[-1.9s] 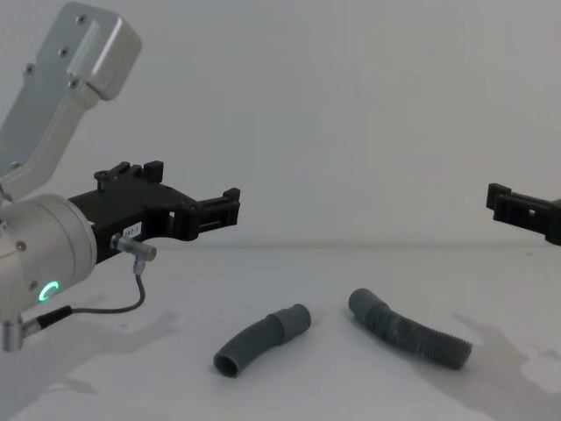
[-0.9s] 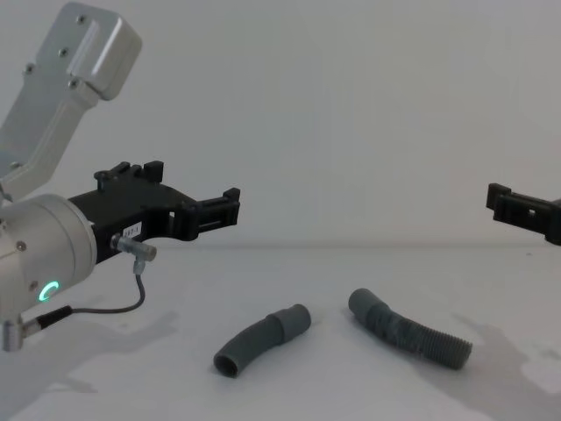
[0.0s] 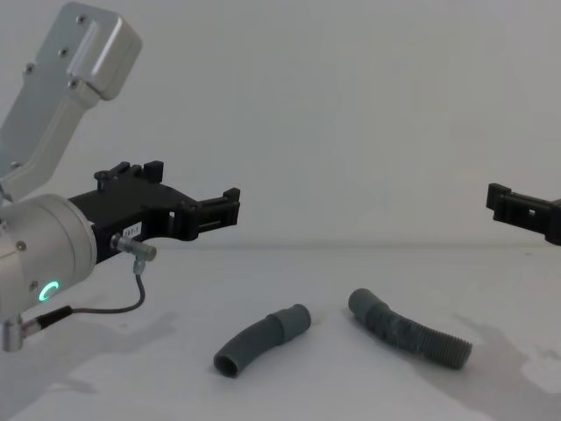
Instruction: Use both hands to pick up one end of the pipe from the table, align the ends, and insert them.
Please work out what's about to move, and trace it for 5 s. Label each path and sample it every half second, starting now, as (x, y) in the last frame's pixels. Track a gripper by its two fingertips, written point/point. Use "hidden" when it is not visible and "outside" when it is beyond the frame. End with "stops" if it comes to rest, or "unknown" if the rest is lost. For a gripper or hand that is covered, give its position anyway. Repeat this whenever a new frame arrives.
robot's left gripper: (160, 166)/(234, 195) (160, 166)/(234, 195) (160, 166)/(234, 195) (161, 167)/(234, 195) (198, 183)/(268, 212) (219, 208)/(288, 236) (227, 243)/(293, 273) (240, 267)/(303, 301) (242, 278)/(302, 315) (245, 289)/(303, 324) (256, 295)/(313, 330)
robot's right gripper: (492, 194)/outside (492, 194)/outside (492, 194)/outside (491, 194)/outside (469, 215)/(541, 199) (433, 242)/(499, 226) (395, 264)/(459, 250) (366, 283)/(428, 269) (354, 294)/(415, 279) (352, 303)/(413, 287) (352, 316)/(414, 299)

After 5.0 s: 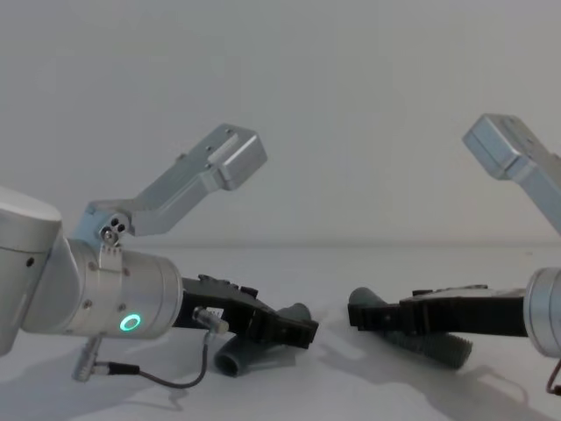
gray hose with white connector: (265, 337) (265, 337) (265, 337) (265, 337) (265, 337) (264, 337) (264, 337) (266, 323) (268, 309) (272, 274) (278, 233)
gray hose with socket end: (407, 332) (407, 332) (405, 332) (404, 332) (400, 332) (398, 332) (398, 332) (400, 317) (403, 302) (418, 287) (436, 272)
robot's left gripper: (256, 295)/(313, 330) (255, 301)/(312, 335) (249, 306)/(306, 339) (248, 308)/(304, 341) (248, 308)/(304, 341) (255, 312)/(298, 338) (265, 319)/(284, 330) (265, 319)/(284, 330) (268, 299)/(286, 311) (273, 256)/(290, 271) (276, 215)/(291, 234)
robot's right gripper: (352, 316)/(414, 299) (351, 327)/(412, 309) (345, 336)/(406, 316) (347, 335)/(402, 315) (361, 329)/(389, 319) (368, 327)/(385, 321) (368, 327)/(385, 321) (368, 327)/(385, 321) (371, 305)/(387, 298) (393, 265)/(409, 255) (421, 267)/(434, 250)

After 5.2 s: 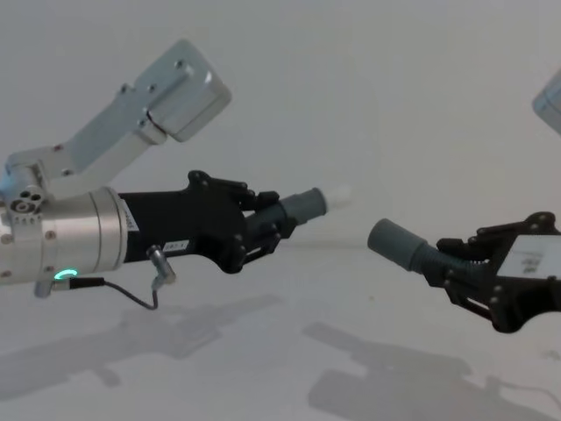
gray hose with white connector: (280, 217) (280, 186) (280, 155) (279, 146) (277, 141) (273, 145) (267, 155) (262, 166) stops
gray hose with socket end: (443, 266) (437, 256) (431, 246) (445, 264) (458, 269) (464, 243) (462, 232) (462, 237) (480, 239) (485, 197) (472, 184)
robot's left gripper: (278, 199)/(292, 220) (281, 163)/(292, 190) (281, 133)/(289, 165) (279, 121)/(285, 155) (278, 118)/(283, 153) (277, 118)/(282, 154) (268, 137)/(272, 173) (265, 144)/(269, 180) stops
robot's right gripper: (428, 273)/(440, 254) (428, 269)/(440, 249) (416, 253)/(427, 232) (426, 274)/(434, 251) (448, 287)/(455, 263) (454, 253)/(460, 228) (452, 238)/(458, 213) (451, 257)/(454, 229) (476, 259)/(476, 230) (478, 208)/(479, 179) (463, 196)/(462, 167)

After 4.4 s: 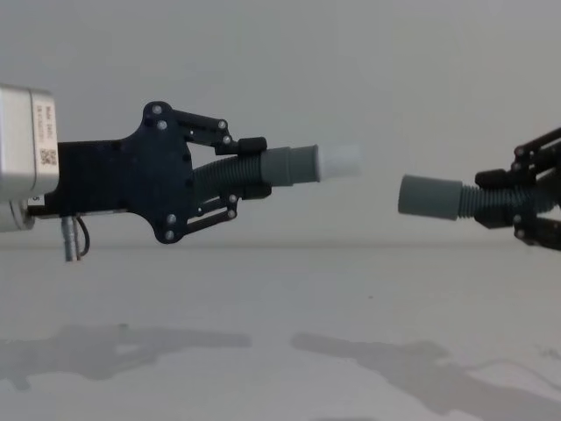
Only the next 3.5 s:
gray hose with socket end: (488, 200) (474, 187) (461, 173) (449, 161) (446, 153) (442, 145) stops
robot's right gripper: (480, 217)/(480, 188) (466, 198)/(465, 168) (451, 186)/(449, 156) (442, 181)/(439, 150) (439, 176)/(436, 144) (435, 164)/(432, 133) stops

